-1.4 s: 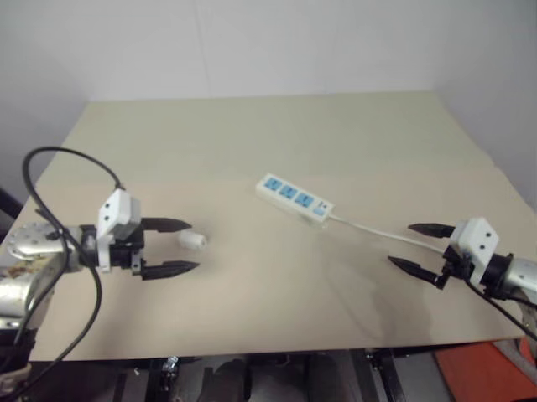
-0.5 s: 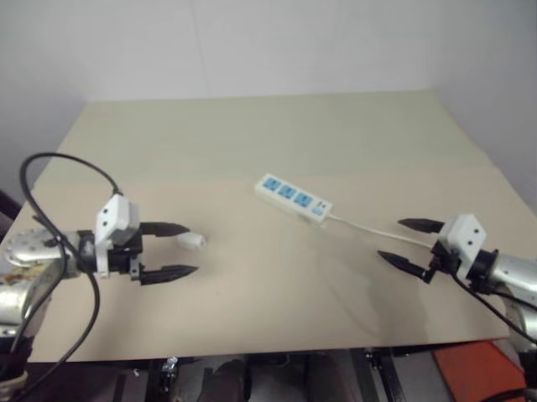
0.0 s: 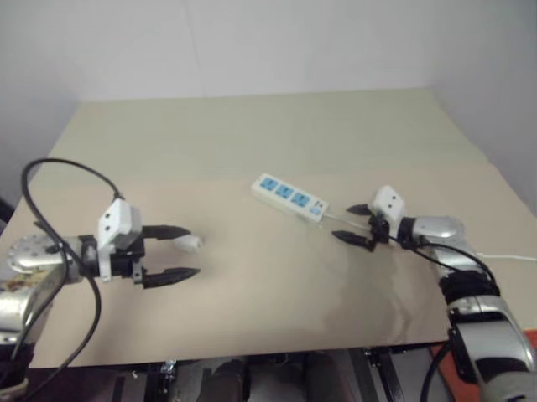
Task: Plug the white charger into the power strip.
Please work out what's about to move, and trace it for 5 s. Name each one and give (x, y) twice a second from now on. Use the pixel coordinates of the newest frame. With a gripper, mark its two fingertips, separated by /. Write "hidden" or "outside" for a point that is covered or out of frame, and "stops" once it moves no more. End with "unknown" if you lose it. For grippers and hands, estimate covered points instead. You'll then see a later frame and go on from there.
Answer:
white power strip with blue sockets: (289, 199) (297, 211) (304, 224) (310, 234) (304, 229) (303, 230) (300, 232) (283, 251) (265, 270) (258, 278) (258, 277)
left gripper: (192, 232)/(201, 270) (195, 227)/(203, 264) (197, 221)/(205, 259) (201, 214)/(208, 253) (234, 212)/(240, 250) (234, 212)/(241, 249) (235, 212)/(242, 250) (216, 219)/(217, 252) (197, 225)/(192, 255) (191, 230)/(182, 258) (191, 232)/(182, 259)
right gripper: (346, 209)/(331, 232) (350, 223)/(337, 246) (355, 236)/(343, 260) (363, 243)/(347, 272) (347, 234)/(328, 258) (337, 234)/(318, 256) (331, 234)/(311, 255) (312, 244)/(301, 271) (293, 255)/(291, 287) (286, 259)/(287, 293) (286, 258)/(286, 293)

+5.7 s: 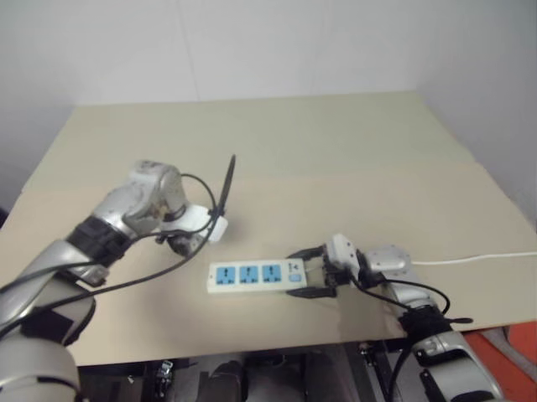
white charger: (185, 245) (209, 242) (239, 238) (262, 239) (263, 255) (271, 269) (275, 269) (275, 269) (276, 273) stops
left gripper: (189, 237)/(185, 255) (213, 234)/(213, 248) (243, 227)/(247, 242) (267, 225)/(273, 240) (267, 241)/(273, 256) (275, 255)/(280, 270) (278, 255)/(283, 269) (279, 255)/(284, 270) (279, 259)/(284, 275) (281, 261)/(287, 276) (280, 259)/(285, 280)

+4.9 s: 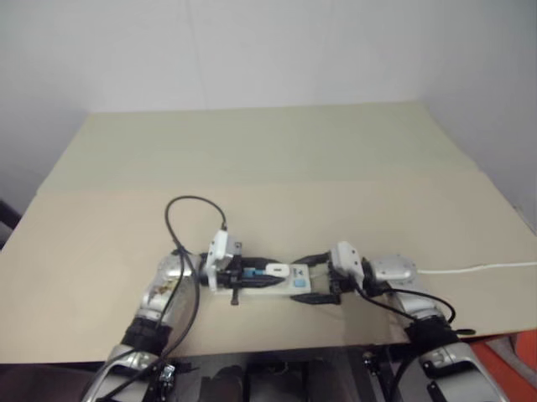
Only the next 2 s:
left gripper: (281, 262)/(286, 280) (276, 249)/(280, 281) (236, 249)/(243, 287) (187, 252)/(195, 291) (155, 254)/(164, 293)
right gripper: (290, 264)/(289, 297) (290, 265)/(289, 298) (313, 262)/(314, 298) (341, 260)/(344, 298) (365, 251)/(368, 293)

